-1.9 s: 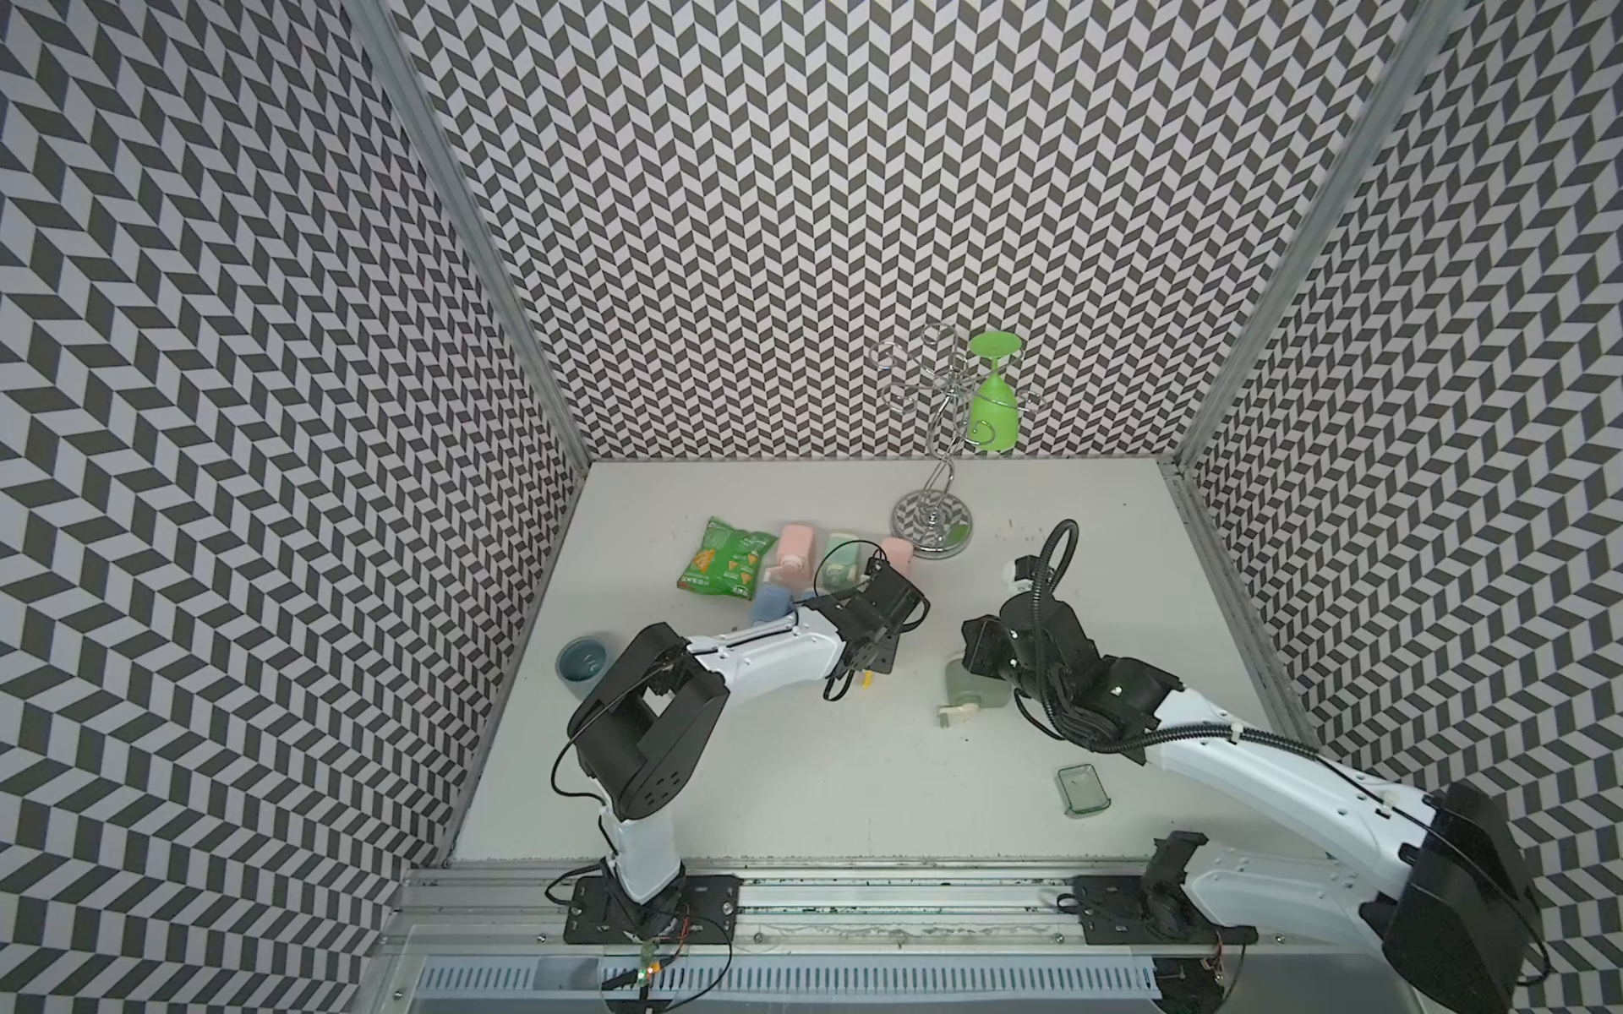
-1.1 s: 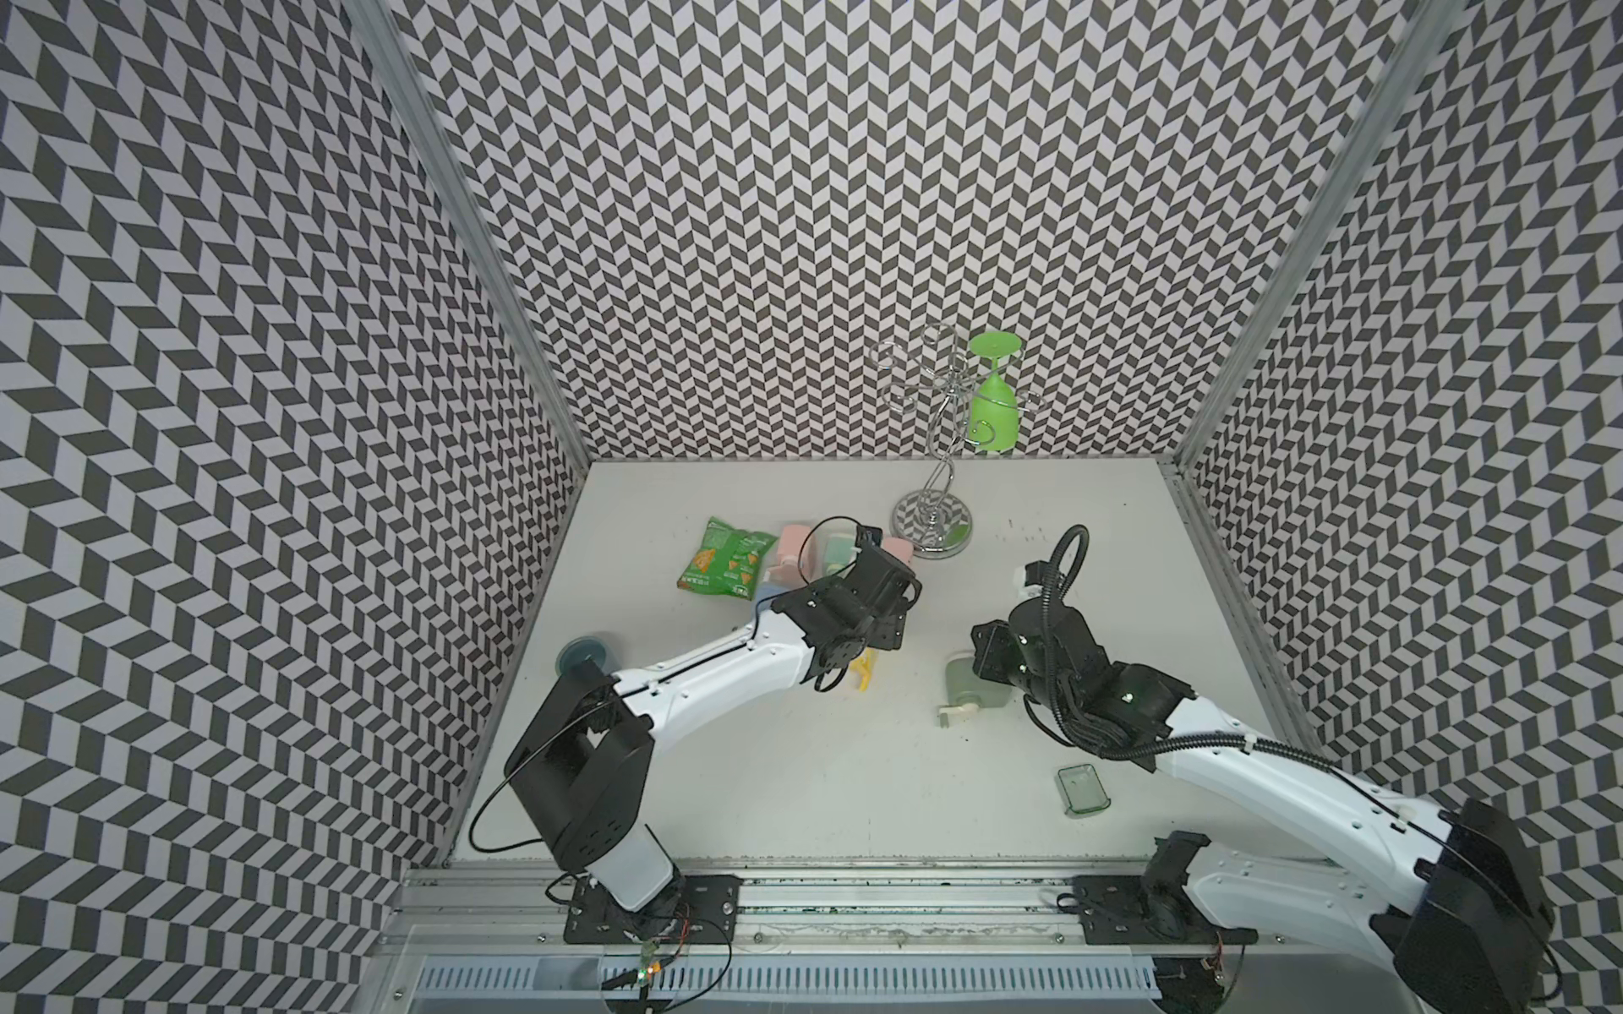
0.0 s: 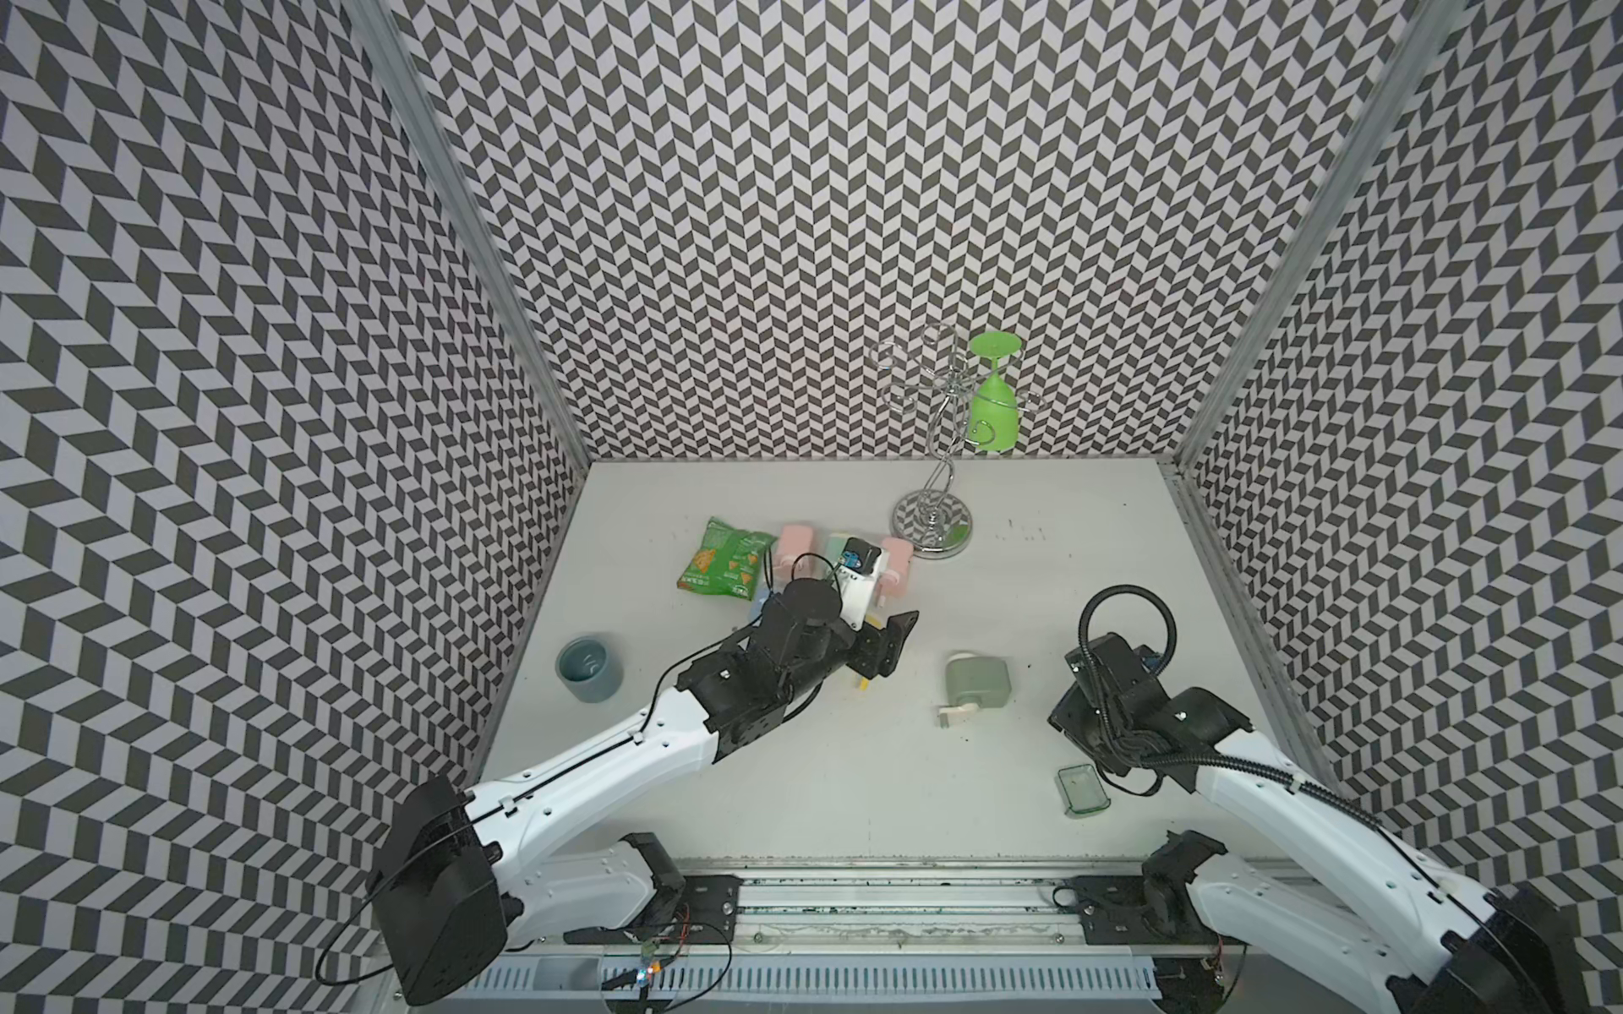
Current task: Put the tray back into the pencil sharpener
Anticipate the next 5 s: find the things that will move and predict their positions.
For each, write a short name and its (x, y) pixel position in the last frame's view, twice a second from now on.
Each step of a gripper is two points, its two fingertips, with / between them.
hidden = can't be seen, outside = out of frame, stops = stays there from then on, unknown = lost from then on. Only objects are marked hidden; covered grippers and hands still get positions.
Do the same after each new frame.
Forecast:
small translucent tray: (1083, 788) (1083, 788) hidden hidden (1052, 697) stops
left gripper: (888, 674)/(918, 613) (888, 677)/(918, 613) (885, 677)/(916, 613) (898, 682)/(929, 626) (927, 689)/(951, 645) (950, 688)/(956, 653) (959, 683)/(962, 655) (960, 677)/(967, 653) stops
right gripper: (1065, 740)/(1050, 717) (1075, 793)/(1058, 758) (1047, 735)/(1032, 715) (1021, 697)/(1015, 669) (1008, 682)/(999, 649) (1000, 697)/(984, 669) stops

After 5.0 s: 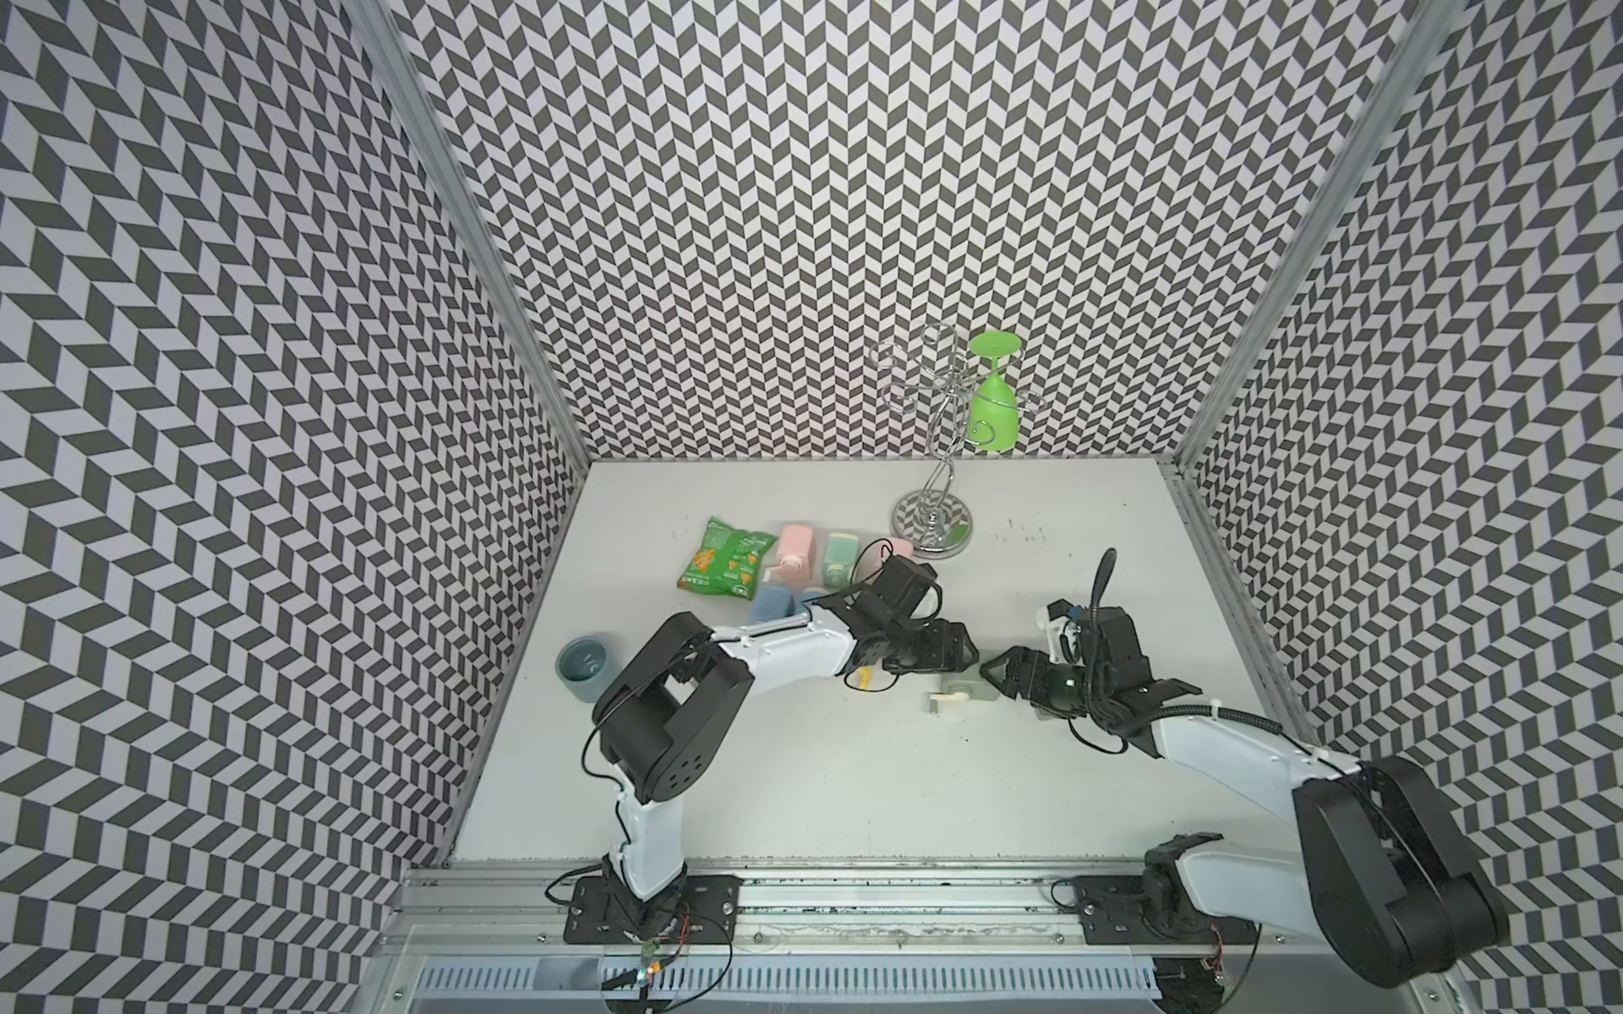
grey-green pencil sharpener: (966, 677) (966, 677) (966, 677) (966, 671) (962, 648) (951, 657) (943, 679) (941, 684) (921, 685) stops
left gripper: (966, 669)/(974, 646) (916, 636)/(931, 593) (895, 634)/(905, 591) (894, 632)/(907, 590) (923, 649)/(947, 611) (946, 659)/(966, 626) (936, 705)/(959, 667) (936, 712)/(959, 674) (905, 689)/(936, 670) (896, 696)/(929, 681) (900, 700)/(931, 687)
right gripper: (999, 695)/(981, 669) (959, 677)/(959, 639) (931, 687)/(936, 644) (938, 690)/(939, 646) (947, 685)/(929, 639) (941, 700)/(923, 654) (936, 728)/(921, 682) (941, 735)/(926, 687) (972, 713)/(949, 655) (951, 707)/(963, 655) (941, 725)/(951, 669)

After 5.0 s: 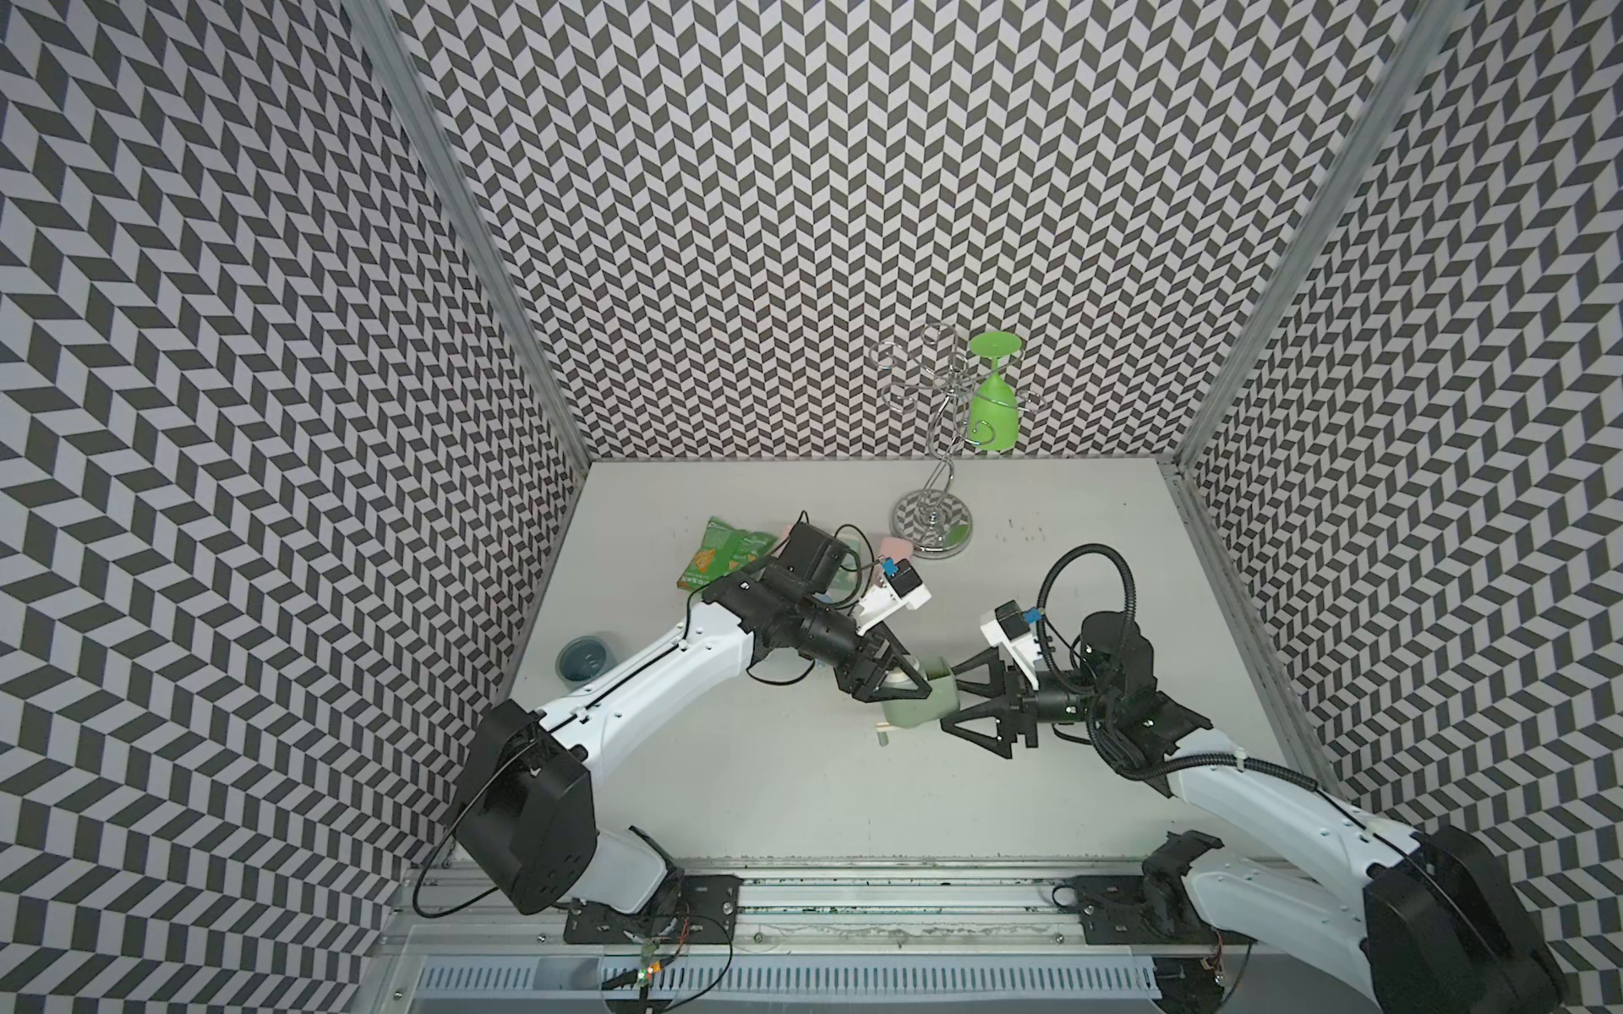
grey-green pencil sharpener: (918, 695) (918, 698) (916, 699) (913, 675) (913, 659) (915, 652) (962, 689) (947, 699) stops
left gripper: (900, 700)/(931, 687) (898, 704)/(930, 690) (891, 709)/(926, 694) (896, 706)/(913, 680) (904, 697)/(912, 669) (908, 688)/(913, 660) (934, 722)/(961, 701) (925, 725)/(951, 712) (919, 734)/(946, 721) stops
right gripper: (941, 725)/(951, 669) (930, 719)/(943, 669) (929, 716)/(943, 667) (930, 697)/(943, 657) (927, 686)/(941, 648) (930, 680)/(947, 636) (1021, 642)/(1017, 603) (1048, 665)/(1047, 631) (1043, 671)/(1043, 641) (1053, 680)/(1054, 649) (1055, 695)/(1050, 665)

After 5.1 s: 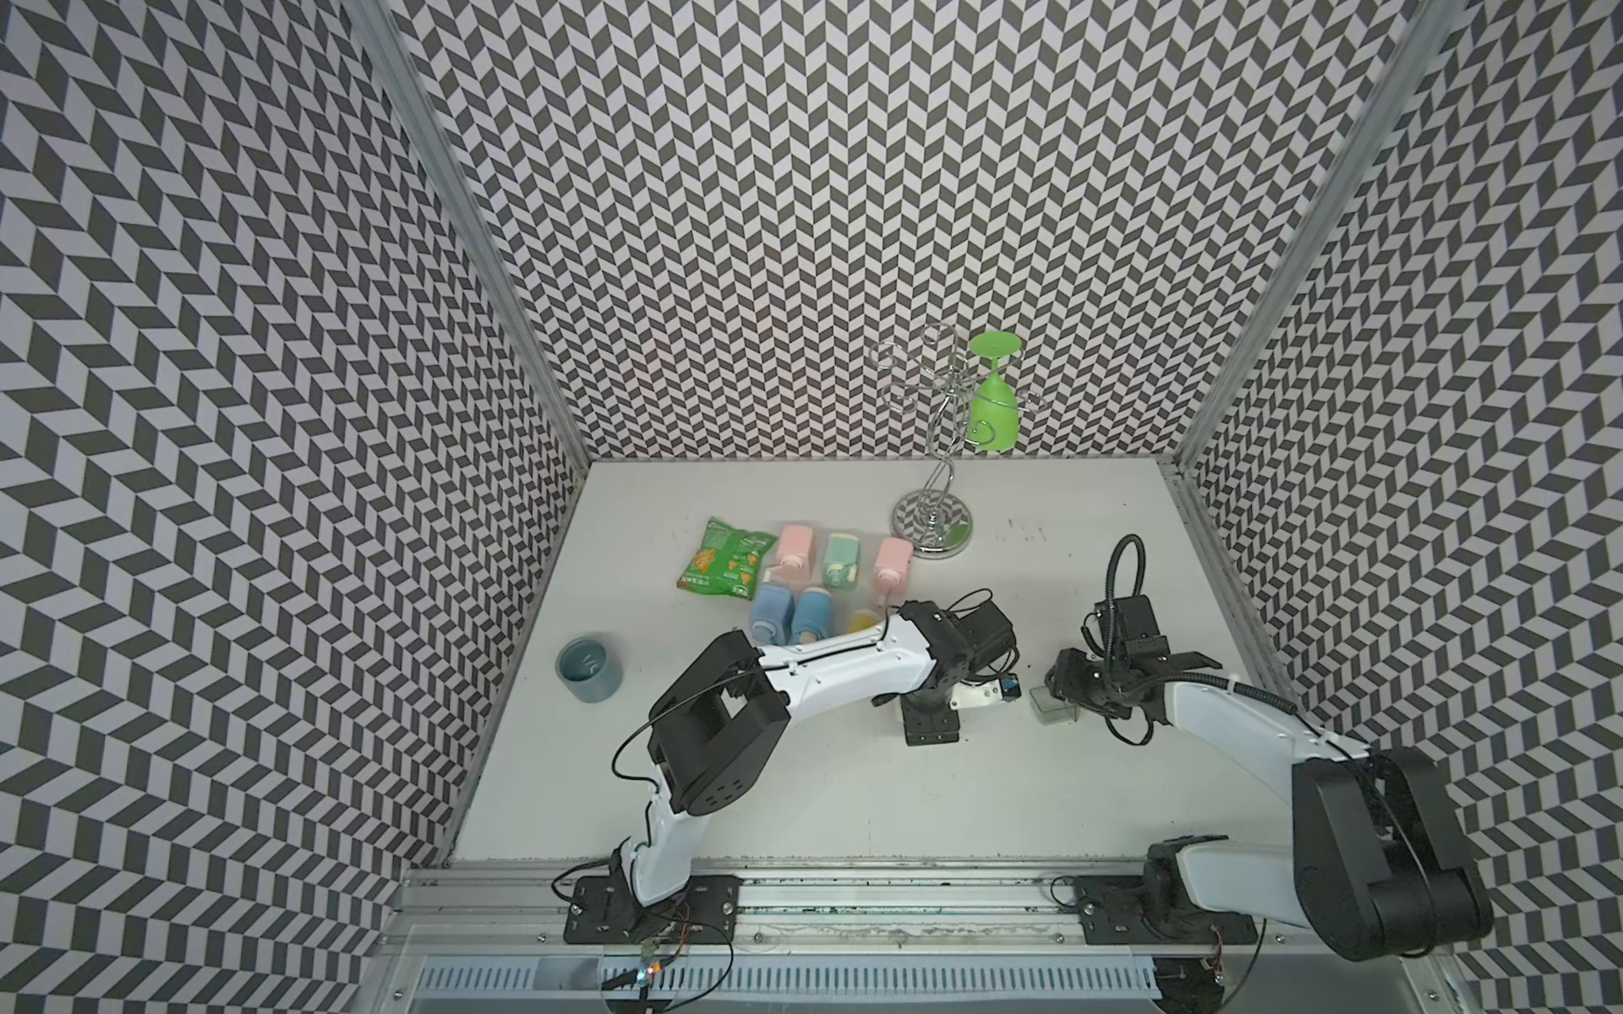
small translucent tray: (1052, 702) (1055, 709) (1031, 715) (1006, 720) (983, 725) (975, 725) (969, 725) (975, 723) (972, 722) (961, 720) (958, 720)
right gripper: (1055, 697)/(1050, 667) (1053, 704)/(1040, 674) (1033, 714)/(1024, 686) (1012, 724)/(1006, 699) (993, 733)/(990, 710) (985, 735)/(983, 713) (981, 734)/(981, 713) (997, 727)/(997, 703) (991, 726)/(994, 704) stops

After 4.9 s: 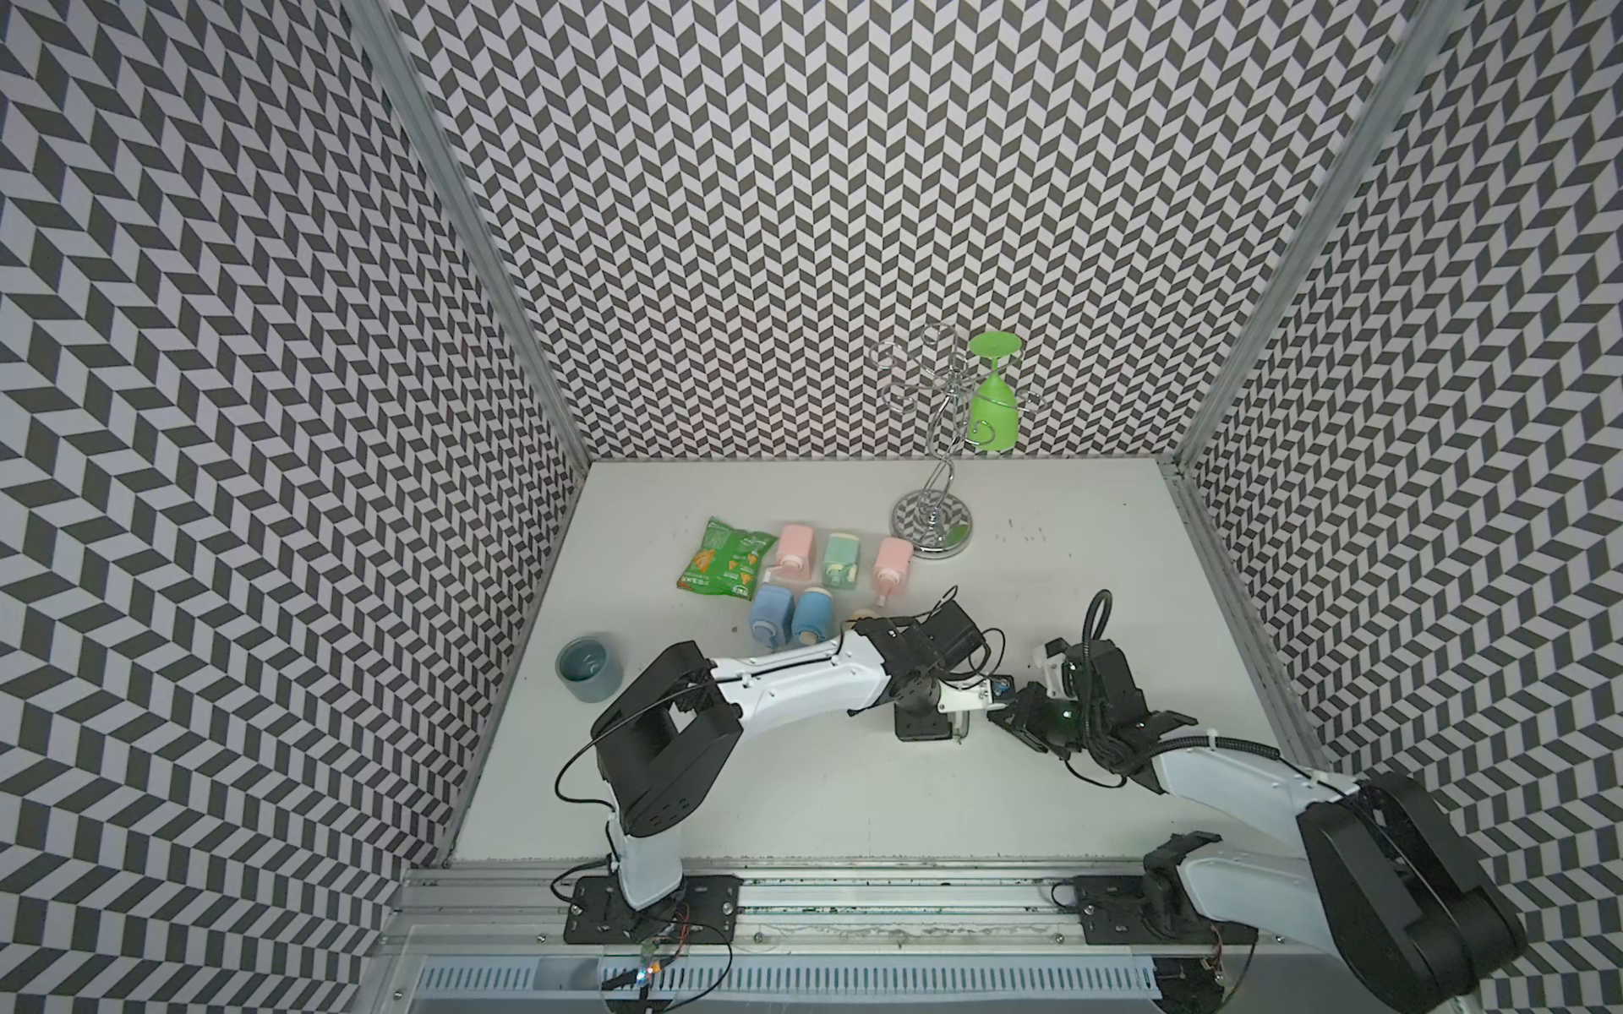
right gripper: (986, 717)/(994, 702) (967, 730)/(974, 712) (974, 720)/(982, 704) (955, 730)/(963, 712) (952, 730)/(962, 712) (970, 725)/(977, 707) (986, 720)/(989, 700) (975, 727)/(982, 707) (991, 717)/(994, 697) (967, 731)/(975, 713) (976, 722)/(982, 704)

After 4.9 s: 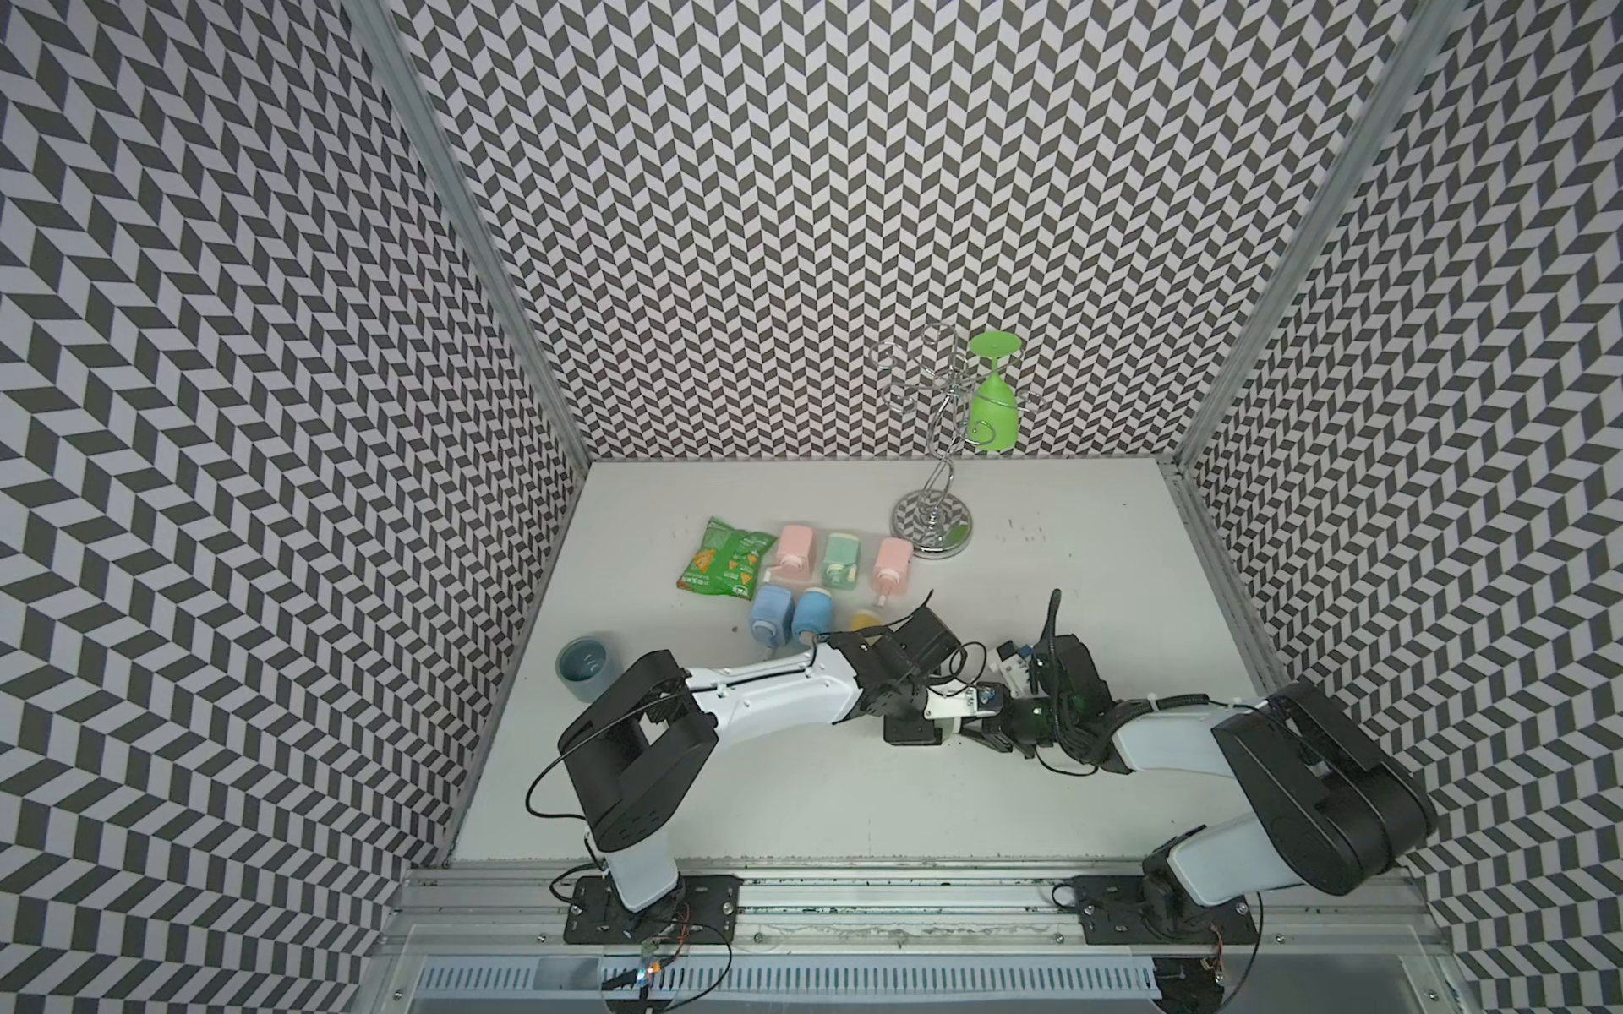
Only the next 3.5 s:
grey-green pencil sharpener: (936, 715) (941, 687) (929, 671) (918, 657) stops
left gripper: (913, 743)/(941, 730) (923, 710)/(964, 692) (911, 685)/(953, 680) (900, 662)/(943, 669) (905, 654)/(950, 661) (909, 646)/(957, 653) (792, 613)/(833, 614) (702, 591)/(738, 586)
right gripper: (961, 733)/(971, 715) (1037, 679)/(1027, 659) (1042, 686)/(1034, 664) (1047, 692)/(1040, 669) (1045, 693)/(1037, 669) (1043, 694)/(1035, 669) (1065, 658)/(1077, 619) (1083, 631)/(1108, 581)

